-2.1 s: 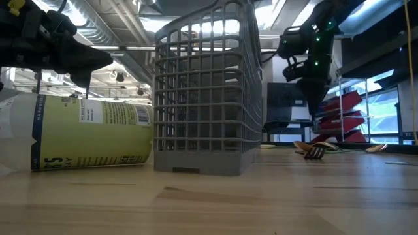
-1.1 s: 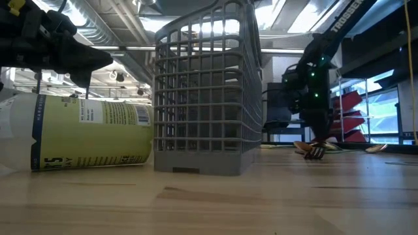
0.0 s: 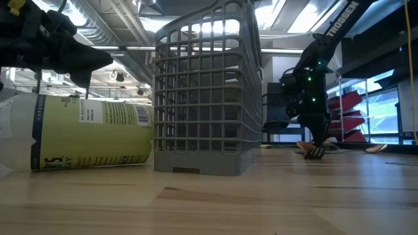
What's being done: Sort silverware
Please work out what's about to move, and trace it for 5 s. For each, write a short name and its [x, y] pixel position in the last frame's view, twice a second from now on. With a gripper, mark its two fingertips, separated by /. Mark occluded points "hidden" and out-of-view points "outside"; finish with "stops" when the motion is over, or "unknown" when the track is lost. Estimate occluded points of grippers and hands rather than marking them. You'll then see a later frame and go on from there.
copper spoon with green handle: [308, 147] [311, 145] [308, 136] [313, 86] [347, 73] [361, 96] [356, 125] [349, 155] [342, 155] stops
robot's right gripper: [322, 148]/[324, 147] [330, 146]/[332, 145] [326, 140]/[326, 140] [329, 91]/[329, 91] [385, 85]/[385, 85] [392, 117]/[392, 117] [388, 153]/[390, 156] [370, 138]/[377, 160] [348, 110]/[345, 122] [405, 84]/[363, 81] [407, 147]/[367, 128]

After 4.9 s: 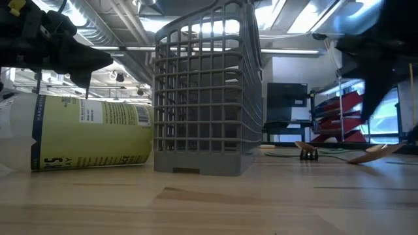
copper spoon with green handle: [341, 155] [341, 155] [341, 155] [385, 70] hidden hidden [238, 20] [240, 27] [241, 37] [239, 34] [239, 32]
robot's right gripper: [411, 142]/[368, 124] [398, 163]/[365, 141] [382, 165]/[370, 157] [410, 62]/[410, 62] outside outside [256, 0]/[256, 0] [260, 15]/[260, 15] [263, 19]/[263, 19] outside outside

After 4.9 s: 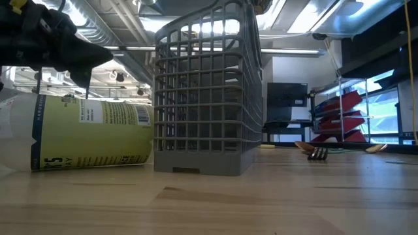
copper spoon with green handle: [239, 33] [238, 31] [238, 31] [238, 31] [238, 31] [238, 32] [239, 32] [239, 32] [238, 33] [233, 40] [228, 61]
robot's left gripper: [113, 58]/[111, 56] [120, 39]/[119, 36] [182, 31]/[182, 26] [235, 28]/[239, 23] [250, 28]/[254, 26] [252, 23]/[257, 22] [253, 25]/[254, 25] [252, 28]/[252, 28] [251, 26]/[251, 26] [252, 14]/[252, 14] [253, 20]/[253, 20]

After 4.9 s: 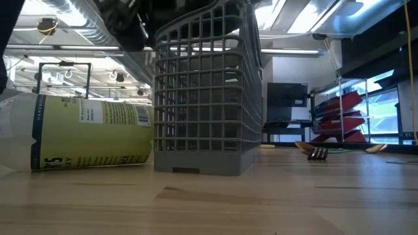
copper spoon with green handle: [229, 55] [227, 75] [227, 88] [227, 98] [227, 103] [227, 107] stops
robot's left gripper: [255, 16]/[255, 16] [251, 37]/[251, 37] [252, 33]/[252, 33] [256, 42]/[256, 42] [254, 46]/[257, 44] [253, 47]/[257, 44] [218, 14]/[221, 11] [203, 57]/[204, 55] [203, 61]/[204, 60] stops
robot's right gripper: outside [331, 39]/[330, 39] [316, 44]/[316, 44] [318, 45]/[317, 45] [320, 43]/[320, 43] [321, 43]/[321, 43] [322, 85]/[322, 85] [340, 119]/[339, 119] [321, 141]/[309, 138] [314, 155]/[303, 153] [318, 159]/[317, 158]

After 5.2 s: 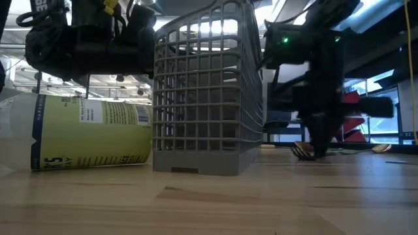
copper spoon with green handle: [226, 108] [226, 108] [226, 108] [226, 108] [226, 108] [226, 108] [228, 108] [229, 108] [235, 107] [239, 106] [239, 106]
copper fork with dark handle: [312, 154] [351, 89] [291, 4] hidden hidden [229, 20] [225, 26] [222, 31] stops
gray plastic cutlery basket: [207, 93] [207, 93] [207, 93] [207, 93] [207, 93] [207, 93] [208, 92] [210, 92] [214, 92] [217, 92] [218, 92]
robot's left gripper: [203, 62]/[204, 60] [203, 61]/[204, 60] [200, 18]/[200, 17] [202, 17]/[202, 15] [206, 44]/[207, 43] [221, 67]/[222, 65] [226, 71]/[227, 69] [224, 74]/[229, 67] [230, 83]/[236, 72] [231, 86]/[237, 75] [230, 87]/[237, 76]
robot's right gripper: [326, 156]/[325, 156] [350, 78]/[350, 78] outside outside [215, 4]/[215, 4] [217, 20]/[217, 20] [220, 27]/[220, 27] stops

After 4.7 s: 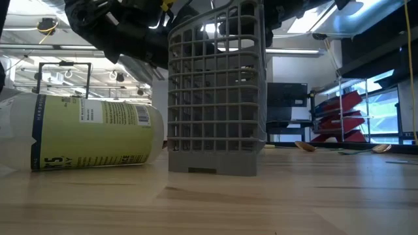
copper fork with dark handle: [221, 34] [221, 34] [222, 39] [225, 48] [227, 59] [226, 75] [225, 94] [225, 108] stops
robot's left gripper: [230, 87]/[237, 76] [230, 87]/[237, 77] [230, 87]/[237, 77] [236, 81]/[244, 72] [243, 55]/[255, 53] [237, 54]/[249, 57] [236, 49]/[249, 53] [227, 0]/[243, 4] [178, 16]/[181, 1] [172, 35]/[172, 18] [172, 35]/[172, 19]
robot's right gripper: [219, 26]/[219, 26] [218, 22]/[219, 25] [217, 19]/[219, 28] outside/[223, 1] outside outside outside outside [308, 2]/[305, 14] outside outside

